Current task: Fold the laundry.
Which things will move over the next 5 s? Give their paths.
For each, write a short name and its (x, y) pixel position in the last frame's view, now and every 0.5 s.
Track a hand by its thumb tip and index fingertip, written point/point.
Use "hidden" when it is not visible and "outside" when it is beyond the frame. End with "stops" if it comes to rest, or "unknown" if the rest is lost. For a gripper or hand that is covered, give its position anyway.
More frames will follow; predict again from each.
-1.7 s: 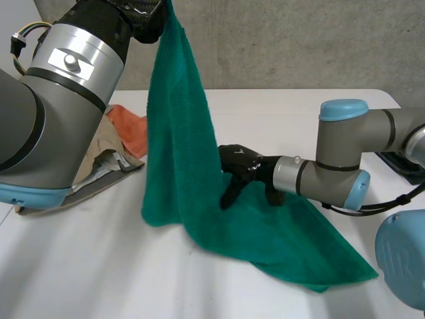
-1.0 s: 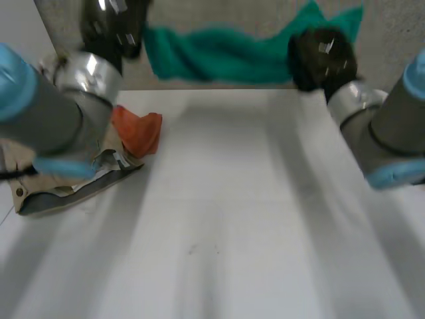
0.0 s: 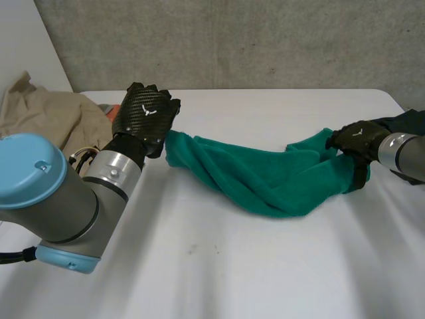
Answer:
green towel: (269, 174) (267, 160) (266, 167) (258, 84) (252, 94) (258, 170) (254, 102) (249, 77) (255, 128) (264, 175) (263, 179)
left robot hand: (163, 143)/(173, 126) (122, 136)/(132, 121) (125, 141)/(134, 127) (120, 67)/(127, 55) (130, 97)/(137, 84) (138, 189)/(147, 174) outside (145, 112)/(151, 98) (148, 128)/(155, 113) (153, 155)/(160, 138) (159, 138)/(168, 119)
right robot hand: (358, 186)/(328, 146) (401, 146)/(384, 123) (398, 134)/(383, 119) (393, 62)/(381, 50) (371, 98)/(359, 81) (388, 186)/(371, 169) outside (354, 112)/(345, 95) (363, 132)/(352, 116) (379, 167)/(362, 150) (362, 142)/(350, 121)

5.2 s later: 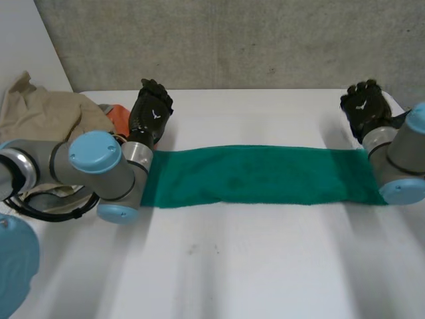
green towel: (262, 176) (262, 176) (267, 177) (283, 182) (244, 183) (242, 185) (253, 188) (245, 194) (236, 197) stops
left robot hand: (162, 126)/(171, 106) (155, 165)/(172, 114) (154, 173)/(172, 116) (142, 165)/(156, 102) (124, 163)/(139, 98) (141, 166)/(158, 100) (166, 168)/(185, 104) (169, 163)/(187, 97) (198, 185)/(212, 122) (220, 190)/(245, 122) (218, 170)/(265, 91)
right robot hand: (352, 126)/(343, 102) (380, 189)/(364, 146) (395, 191)/(384, 168) (396, 150)/(380, 133) (225, 194)/(198, 175) (237, 199)/(213, 179) (305, 189)/(288, 167) (256, 204)/(236, 181) (240, 206)/(219, 166) (265, 207)/(243, 154) (268, 219)/(240, 162)

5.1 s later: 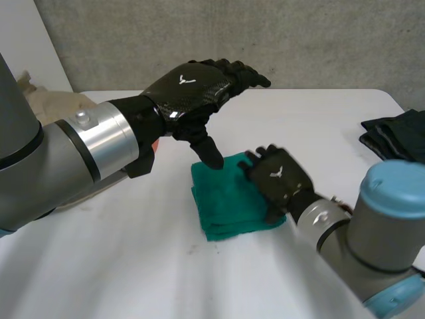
green towel: (236, 197) (236, 197) (225, 182) (281, 111) (355, 28) (410, 128) (410, 130) stops
khaki shorts: (64, 149) (64, 149) (64, 149) (64, 149) (64, 149) (64, 149) (64, 149) (64, 149) (64, 149) (65, 149) (146, 157)
left robot hand: (218, 165)/(269, 84) (220, 175)/(271, 97) (219, 178)/(269, 103) (216, 177)/(266, 100) (212, 174)/(262, 95) (212, 174)/(262, 95) (211, 170)/(260, 90) (209, 166)/(258, 85) (151, 163)/(184, 99) (85, 173)/(104, 133) (181, 150)/(199, 91)
right robot hand: (269, 221)/(240, 164) (258, 235)/(231, 179) (246, 203)/(227, 172) (308, 123)/(294, 99) (388, 32)/(380, 10) outside outside outside outside (292, 215)/(268, 158) (317, 190)/(300, 132)

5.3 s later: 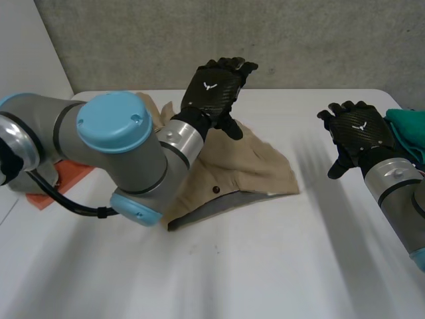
khaki shorts: (195, 161) (195, 161) (197, 160) (239, 157) (256, 156) (254, 158) (251, 161) (249, 165) (242, 173) stops
left robot hand: (238, 137)/(256, 66) (94, 143)/(109, 90) (103, 160)/(117, 106) (128, 165)/(146, 112) (154, 172)/(172, 128) (157, 171)/(172, 139) (152, 165)/(164, 140) (147, 159)/(157, 142) (131, 161)/(142, 145) (147, 148)/(159, 130) (148, 149)/(159, 131)
right robot hand: (331, 175)/(319, 116) (303, 201)/(286, 144) (291, 163)/(283, 141) (317, 133)/(301, 94) (325, 164)/(309, 111) (309, 197)/(294, 151) (308, 180)/(295, 143) (308, 163)/(296, 135) (314, 221)/(293, 158) (260, 270)/(246, 214) (258, 246)/(250, 211)

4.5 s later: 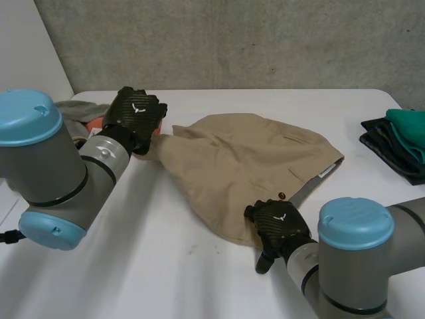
khaki shorts: (242, 173) (242, 173) (249, 166) (236, 208) (237, 201) (237, 200) (239, 195) (243, 189) (246, 182) stops
left robot hand: (147, 148)/(159, 130) (148, 149)/(159, 131) (141, 170)/(153, 153) (174, 274)/(190, 257) (171, 211)/(187, 194) (168, 217)/(183, 200) (172, 199)/(187, 176) (180, 166)/(195, 132) (188, 133)/(204, 88) (182, 152)/(198, 96) (174, 169)/(192, 105)
right robot hand: (260, 270)/(246, 214) (258, 246)/(250, 211) (297, 214)/(282, 189) (335, 238)/(315, 222) (350, 257)/(314, 216) (333, 239)/(308, 211) (325, 211)/(307, 187) (323, 177)/(310, 151) (321, 143)/(312, 115) (325, 181)/(316, 148) (307, 210)/(294, 178)

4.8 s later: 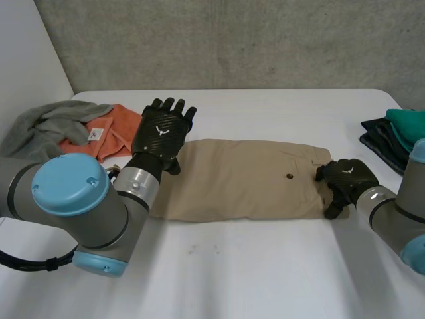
khaki shorts: (247, 181) (252, 182) (251, 186) (251, 191) (251, 194) (251, 195) (251, 195) (249, 190) (256, 164) (312, 88) (380, 72)
left robot hand: (176, 171)/(193, 109) (172, 165)/(189, 99) (170, 152)/(187, 82) (228, 162)/(245, 98) (226, 207)/(238, 154) (226, 180)/(259, 110) (228, 192)/(283, 115) (228, 213)/(290, 138) (228, 216)/(287, 139) (219, 206)/(277, 128) (213, 198)/(270, 121)
right robot hand: (329, 215)/(318, 178) (273, 203)/(258, 177) (222, 211)/(195, 193) (281, 172)/(265, 124) (287, 198)/(271, 154) (295, 195)/(275, 140) (278, 217)/(255, 159) (261, 217)/(241, 174) (271, 178)/(258, 146) (335, 85)/(325, 57) outside

